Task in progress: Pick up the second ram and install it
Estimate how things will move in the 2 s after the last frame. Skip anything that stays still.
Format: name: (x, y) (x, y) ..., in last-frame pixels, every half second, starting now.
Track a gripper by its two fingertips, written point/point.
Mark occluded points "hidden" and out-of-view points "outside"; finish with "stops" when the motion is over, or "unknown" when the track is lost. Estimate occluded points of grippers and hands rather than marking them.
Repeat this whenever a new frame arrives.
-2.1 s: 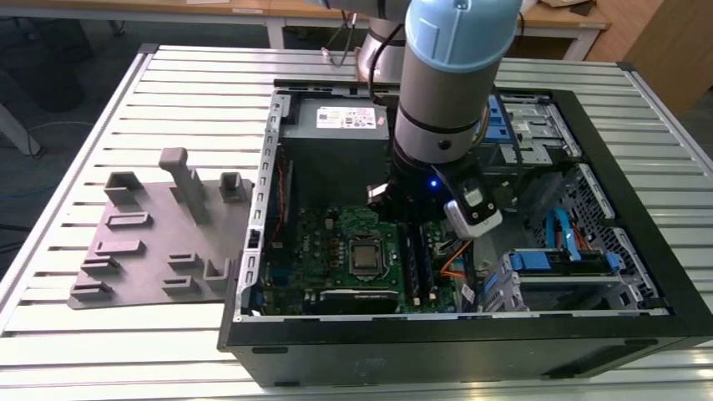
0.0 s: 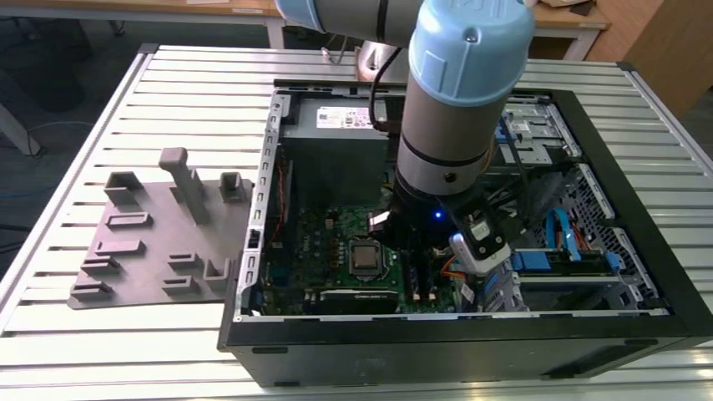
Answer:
gripper: (413, 261)/(413, 261) (414, 257)/(414, 257) (417, 249)/(417, 249) (420, 241)/(420, 241) (420, 239)/(420, 239)

